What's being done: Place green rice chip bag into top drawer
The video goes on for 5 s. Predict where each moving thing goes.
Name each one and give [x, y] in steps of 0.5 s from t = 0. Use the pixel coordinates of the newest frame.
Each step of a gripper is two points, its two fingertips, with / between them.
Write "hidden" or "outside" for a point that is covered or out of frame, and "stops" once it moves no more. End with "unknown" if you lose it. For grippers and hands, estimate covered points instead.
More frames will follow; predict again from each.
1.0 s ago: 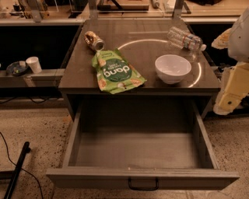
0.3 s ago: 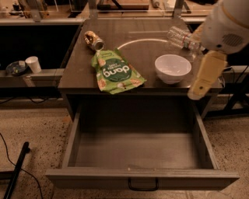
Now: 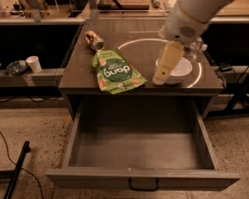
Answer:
green rice chip bag: [116, 72] [116, 72] [116, 72] [117, 73] [118, 72] [115, 71] [112, 73] [111, 81] [116, 85] [118, 95] [119, 105]
robot gripper with yellow fingers: [158, 82]/[159, 34] [120, 78]/[125, 38] [96, 83]/[107, 49] [99, 86]/[109, 58] [102, 84]/[109, 65] [103, 79]/[106, 72] [100, 79]/[103, 73] [100, 86]/[102, 80] [106, 91]/[108, 84] [109, 101]/[109, 96] [112, 112]/[111, 107]

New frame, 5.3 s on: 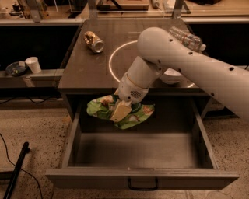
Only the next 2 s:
green rice chip bag: [120, 111] [121, 124] [122, 137] [122, 146] [122, 150]
robot gripper with yellow fingers: [114, 120]/[112, 114] [115, 133]/[115, 127] [117, 145]/[118, 140] [118, 154]/[119, 145] [118, 158]/[119, 142]

